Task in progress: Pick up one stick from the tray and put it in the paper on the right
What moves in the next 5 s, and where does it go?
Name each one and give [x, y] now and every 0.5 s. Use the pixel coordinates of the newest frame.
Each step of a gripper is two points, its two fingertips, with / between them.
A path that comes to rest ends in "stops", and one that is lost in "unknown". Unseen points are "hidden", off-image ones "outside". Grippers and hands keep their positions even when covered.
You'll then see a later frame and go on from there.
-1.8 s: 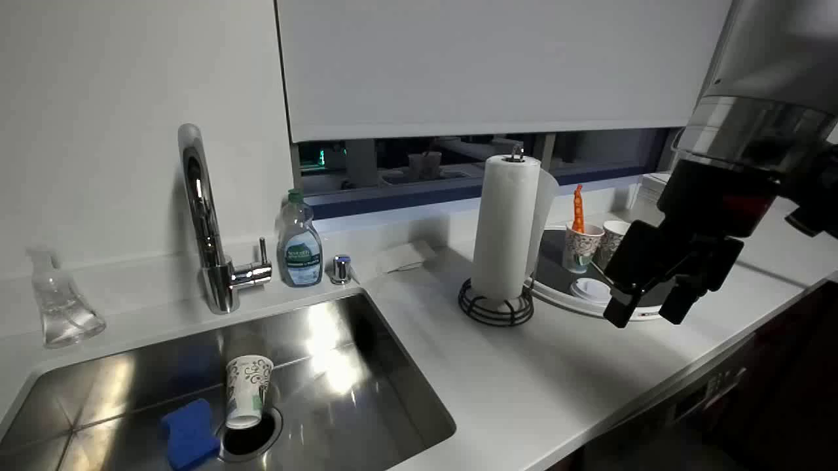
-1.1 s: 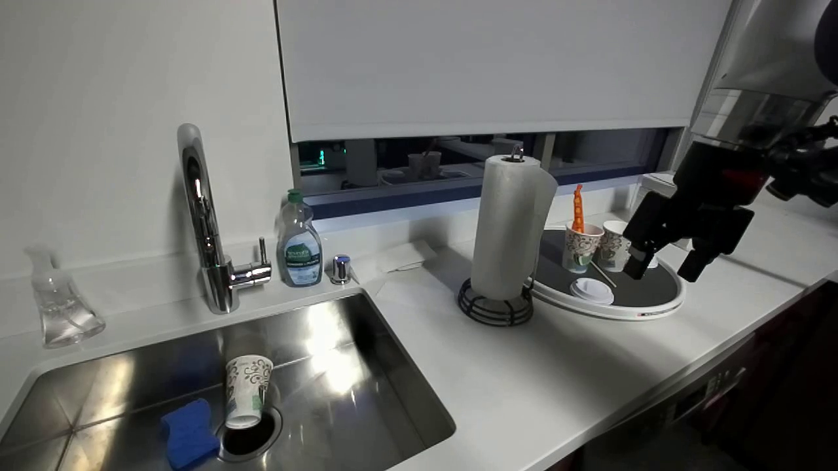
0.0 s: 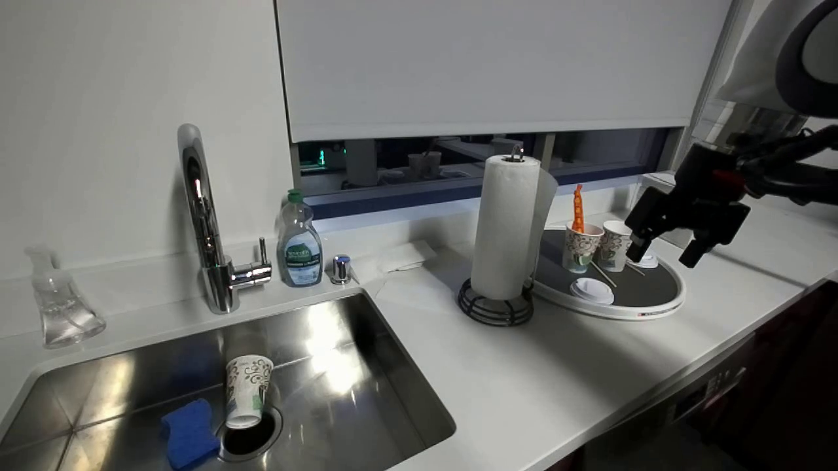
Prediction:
gripper: [683, 264]/[634, 260] [678, 262]/[632, 258] [663, 255]/[618, 248] [659, 256]/[616, 248] [662, 261]/[621, 255] [657, 260]/[617, 254] [651, 269]/[615, 263] [644, 266]/[609, 261] [628, 276]/[602, 274] [622, 282]/[606, 281] [613, 281]/[610, 281]

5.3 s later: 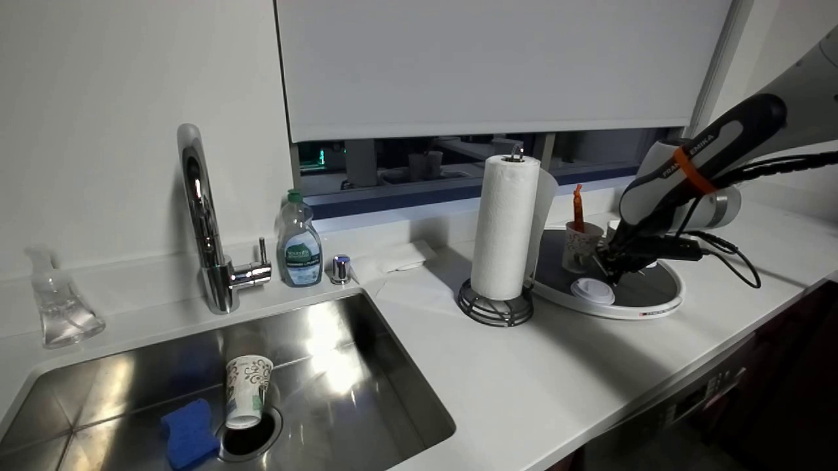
thin wooden stir stick: [602, 271] [603, 247] [606, 224] [625, 203] [645, 183] [653, 169] [656, 161] [689, 134] [694, 122] [696, 112] [686, 127]
gripper: [614, 281]/[612, 281] [620, 261]/[617, 260] [625, 246]/[622, 246] [646, 220]/[644, 220] [706, 188]/[703, 188] [652, 206]/[650, 206] [654, 201]/[653, 200] [687, 164]/[686, 162] [691, 143]/[691, 140] [698, 114]/[699, 111] [693, 116]/[694, 113]

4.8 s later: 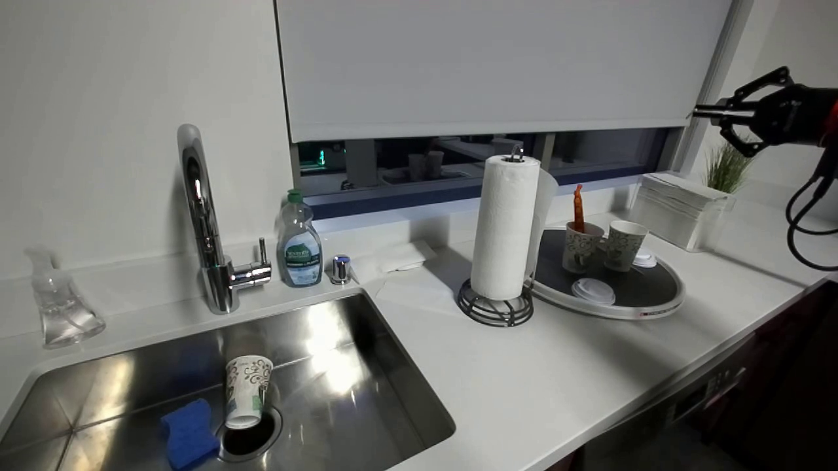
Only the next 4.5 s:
thin wooden stir stick: [690, 114] [680, 147] [671, 169] [663, 185] [658, 188] [639, 188] [634, 199] [633, 211] [619, 235] [619, 235]
gripper: [694, 113]/[695, 109] [692, 132]/[693, 129] [681, 157]/[682, 154] [673, 165]/[674, 163] [673, 165]/[674, 163] [654, 165]/[655, 163] [644, 177]/[645, 176] [648, 181]/[653, 175] [656, 166]/[671, 145] [713, 154]/[734, 116]

